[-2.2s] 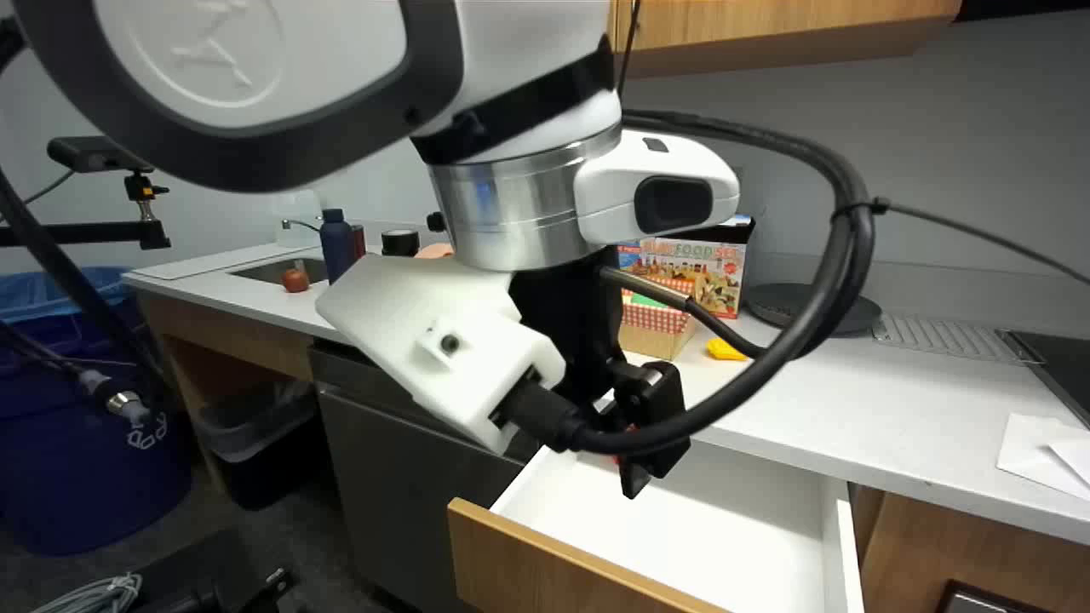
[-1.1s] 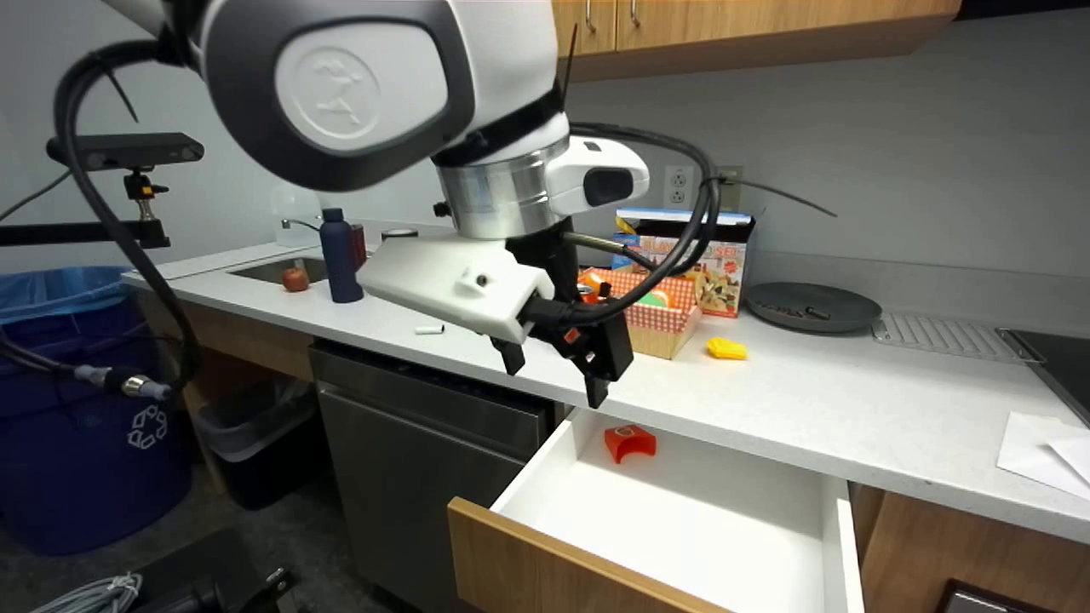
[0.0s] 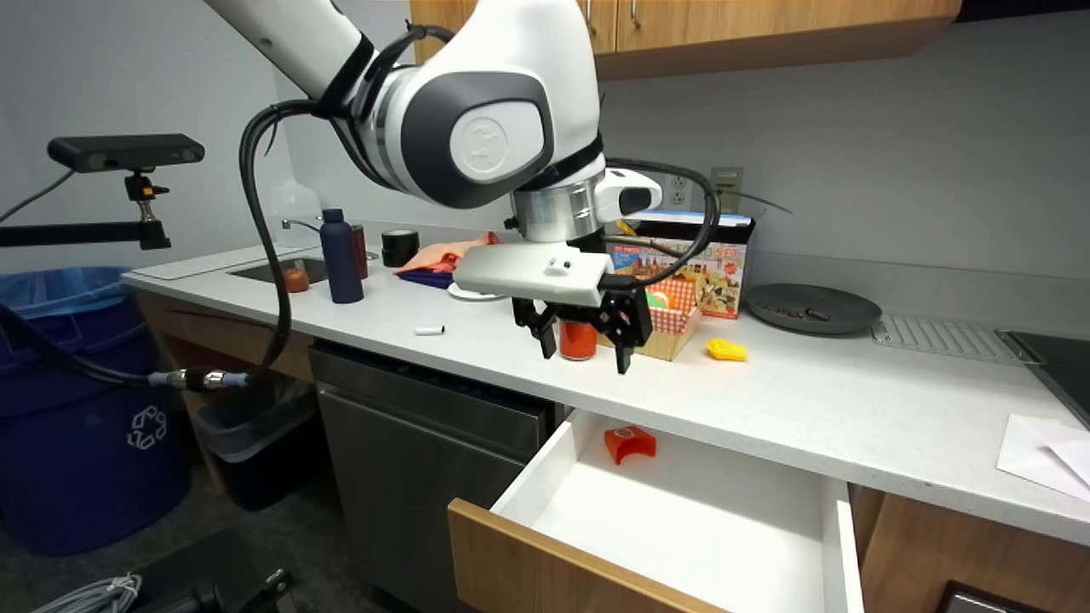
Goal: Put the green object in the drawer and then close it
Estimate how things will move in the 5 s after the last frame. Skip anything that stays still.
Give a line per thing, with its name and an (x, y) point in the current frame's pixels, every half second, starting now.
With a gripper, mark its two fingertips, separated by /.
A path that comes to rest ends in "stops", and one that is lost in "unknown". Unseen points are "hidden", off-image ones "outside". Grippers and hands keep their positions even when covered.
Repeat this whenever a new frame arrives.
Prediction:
green plush pear: (645, 305) (645, 305) (645, 305) (645, 305) (645, 305) (645, 305) (645, 305) (647, 303) (654, 293) (664, 254) (678, 259)
gripper: (622, 370)/(553, 356) (627, 262)/(562, 264) (641, 266)/(581, 269) (641, 262)/(581, 266) (653, 273)/(598, 278) (660, 281)/(609, 285) (675, 292)/(626, 299) (666, 306)/(637, 309) (658, 285)/(651, 286) (670, 242)/(664, 243) (687, 229)/(679, 230)

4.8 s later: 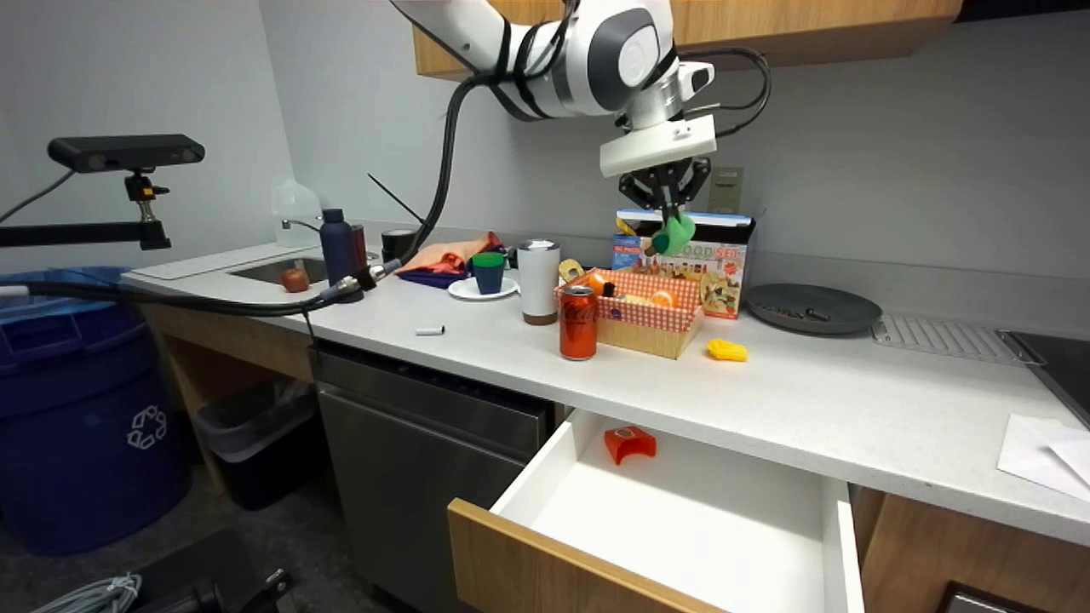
green plush pear: (673, 235) (687, 294) (661, 383) (632, 474) (671, 536) (705, 527) (770, 549) (790, 558) stops
gripper: (679, 223)/(672, 224) (696, 277)/(688, 278) (671, 382)/(662, 380) (640, 463)/(631, 461) (677, 524)/(669, 520) (721, 520)/(691, 507) (750, 474)/(685, 452) (707, 439)/(639, 419) (688, 431)/(616, 410) (683, 438)/(611, 416) (657, 480)/(584, 447)

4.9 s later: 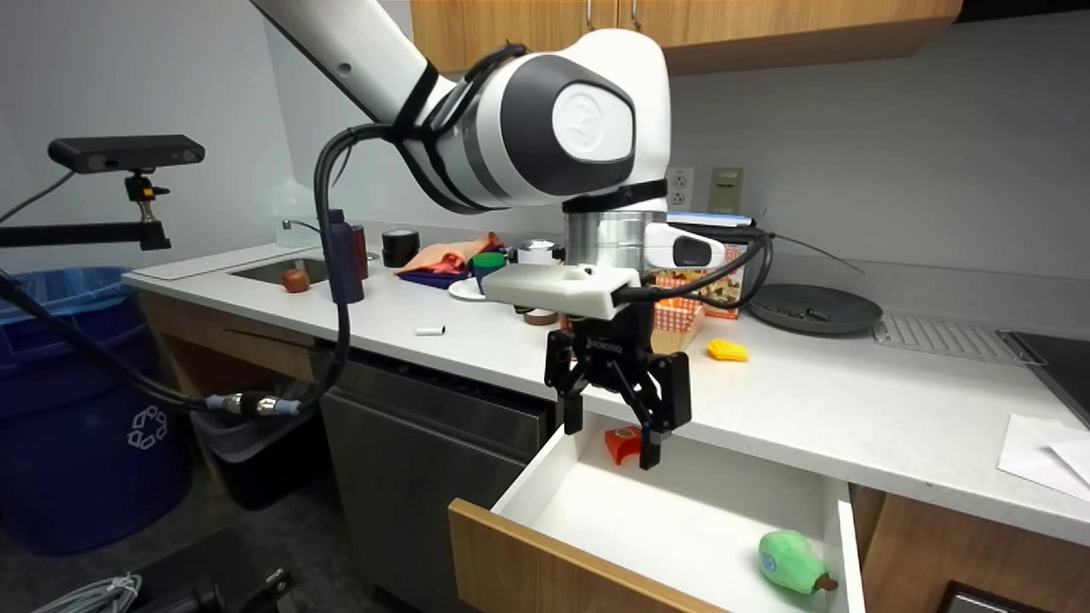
green plush pear: (792, 562) (792, 562) (792, 562) (786, 549) (789, 519) hidden hidden hidden hidden hidden hidden
wooden drawer with white interior: (661, 533) (661, 533) (661, 533) (671, 527) (688, 516) (699, 502) (703, 490) stops
gripper: (650, 464)/(579, 434) outside/(642, 611) outside outside/(642, 584) (707, 586)/(644, 534) (739, 527)/(678, 490) (756, 527)/(696, 491) (764, 528)/(701, 487) (726, 453)/(666, 417) (690, 399)/(629, 366) (687, 389)/(620, 355)

